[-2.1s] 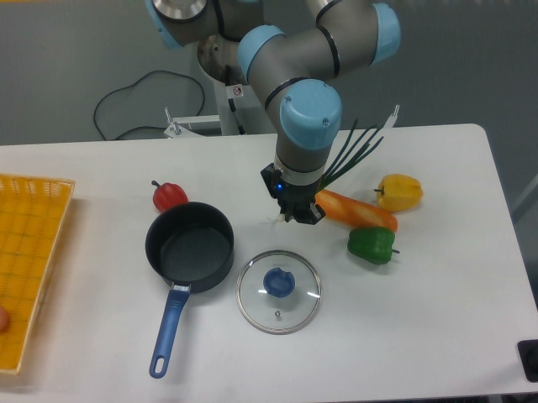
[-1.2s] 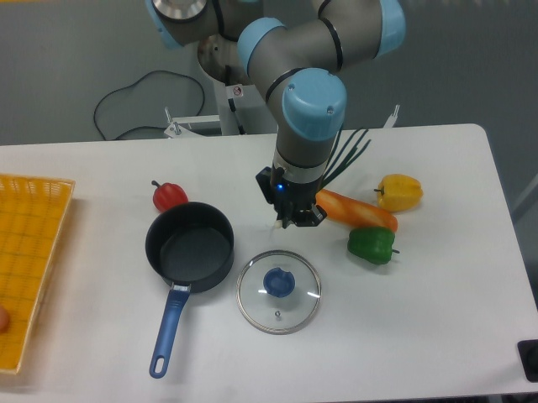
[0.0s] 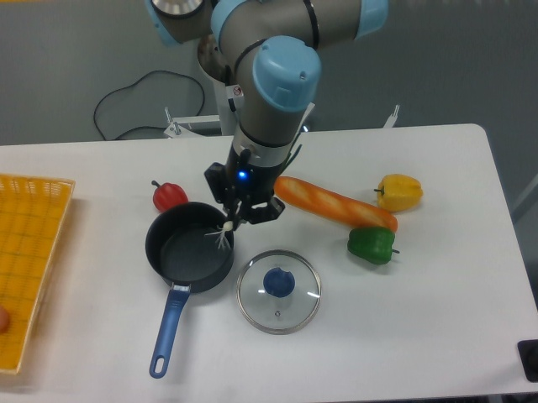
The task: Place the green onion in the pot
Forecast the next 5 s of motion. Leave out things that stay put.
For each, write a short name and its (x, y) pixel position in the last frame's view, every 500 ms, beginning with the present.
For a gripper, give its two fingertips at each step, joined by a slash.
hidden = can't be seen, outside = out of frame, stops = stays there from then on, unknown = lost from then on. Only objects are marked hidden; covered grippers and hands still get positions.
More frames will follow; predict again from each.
green onion: (259, 181) (224, 196) (212, 211) (197, 228) (187, 241) (178, 250) (169, 258) (165, 263) (162, 266) (161, 270) (163, 275)
gripper: (241, 225)/(239, 224) (209, 243)/(207, 242) (199, 259)/(197, 259) (182, 273)/(180, 273) (173, 292)/(171, 291) (167, 297)/(165, 296) (153, 306)/(152, 305) (152, 310)/(150, 309) (146, 309)/(144, 308) (145, 315)/(144, 314) (149, 323)/(147, 322)

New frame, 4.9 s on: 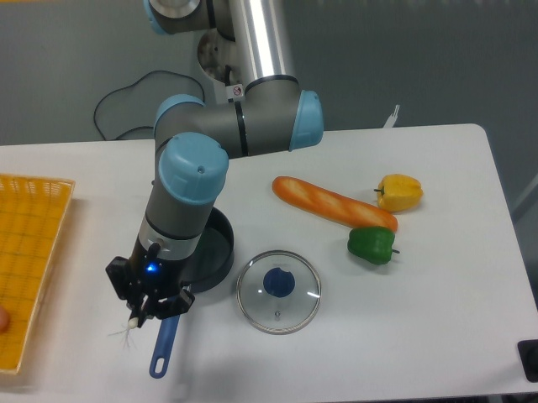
green onion: (163, 275) (166, 276) (166, 275) (165, 273) (165, 271) (165, 266) (165, 263) (166, 261) (166, 263) (169, 276) (173, 276)
gripper: (149, 322)/(147, 321) (151, 323)/(149, 323) (151, 321)/(150, 320) (151, 319)/(149, 318) (148, 319)/(146, 318) (148, 309)/(146, 308) (147, 306)/(145, 305) (148, 304)/(146, 303) (148, 304)/(146, 303) (159, 310)/(136, 298) (172, 313)/(129, 286)

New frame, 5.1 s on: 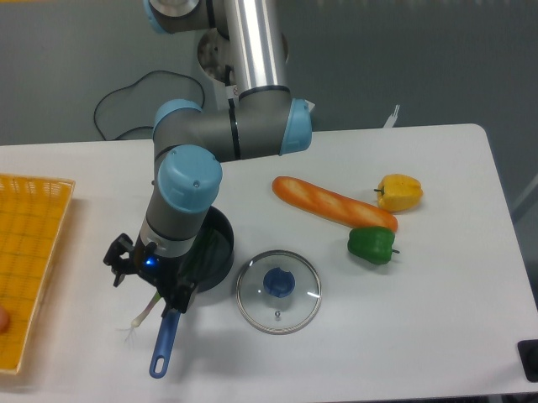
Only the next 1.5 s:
gripper: (173, 313)/(130, 286) (206, 306)/(163, 281) (271, 273)/(234, 245) (311, 229)/(277, 196)

